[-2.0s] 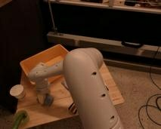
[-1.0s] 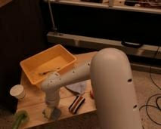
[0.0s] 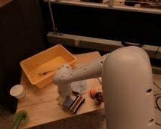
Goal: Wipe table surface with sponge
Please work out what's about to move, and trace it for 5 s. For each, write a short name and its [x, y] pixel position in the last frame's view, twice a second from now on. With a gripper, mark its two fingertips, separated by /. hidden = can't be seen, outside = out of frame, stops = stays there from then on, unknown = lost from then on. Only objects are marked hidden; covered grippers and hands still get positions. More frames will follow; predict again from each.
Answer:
blue sponge: [66, 102] [65, 98] [63, 96] [60, 96] [56, 97] [47, 101] [48, 103] [52, 105] [56, 107] [59, 104] [62, 99]
robot's right gripper: [64, 99]/[66, 98] [64, 95]/[66, 94] [61, 94]/[63, 93] [61, 94]/[62, 92] [54, 94]/[55, 92] [45, 100]/[47, 98] [46, 101]/[47, 99] [46, 111]/[47, 108] [53, 107]/[55, 105] [60, 103]/[61, 101] [62, 96]/[64, 95]

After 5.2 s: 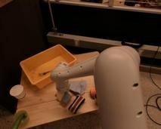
blue sponge: [64, 98] [61, 95] [56, 95] [51, 96] [47, 100] [46, 105] [49, 108] [56, 106] [61, 102] [64, 99] [61, 94]
robot's right gripper: [62, 95]/[64, 94] [60, 93]/[61, 91] [55, 93]/[57, 91] [50, 95]/[51, 93] [44, 99]/[46, 97] [43, 105]/[44, 103] [48, 107]/[49, 105] [55, 105]/[56, 103] [60, 100]/[61, 98] [63, 96]/[64, 94] [60, 92]/[61, 91]

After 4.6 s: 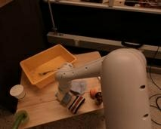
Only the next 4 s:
blue sponge: [64, 98] [60, 93] [55, 94] [52, 99] [49, 103] [50, 107] [56, 108] [61, 103] [64, 100]
robot's right gripper: [63, 95]/[64, 94] [59, 92]/[61, 90] [54, 92]/[55, 91] [47, 97]/[48, 95] [45, 103]/[46, 101] [47, 108]/[49, 106] [54, 106]/[55, 104] [60, 101]/[62, 99] [63, 97]/[64, 95]

